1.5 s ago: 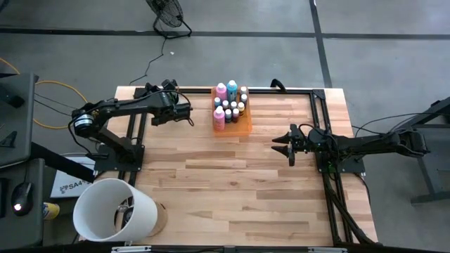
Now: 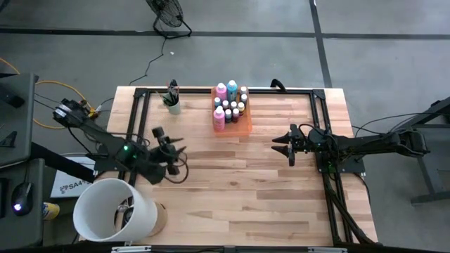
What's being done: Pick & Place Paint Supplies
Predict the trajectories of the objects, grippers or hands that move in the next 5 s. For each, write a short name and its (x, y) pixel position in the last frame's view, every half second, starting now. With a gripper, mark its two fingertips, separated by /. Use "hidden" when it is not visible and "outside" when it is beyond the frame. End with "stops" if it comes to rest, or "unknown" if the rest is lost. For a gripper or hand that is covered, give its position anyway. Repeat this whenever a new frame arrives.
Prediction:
robot's left gripper: (183, 137)/(186, 144) (193, 155)/(194, 162) (196, 144)/(196, 150) (191, 140)/(191, 147) (190, 145)/(189, 148) (185, 143)/(185, 146) (181, 142)/(181, 144) (180, 138)/(180, 141) (181, 141)/(181, 143) stops
robot's right gripper: (271, 147)/(272, 141) (271, 147)/(272, 141) (272, 146)/(272, 140) (282, 138)/(282, 132) (289, 135)/(288, 129) (290, 139)/(288, 133) (289, 140)/(287, 133) (282, 146)/(281, 139) stops

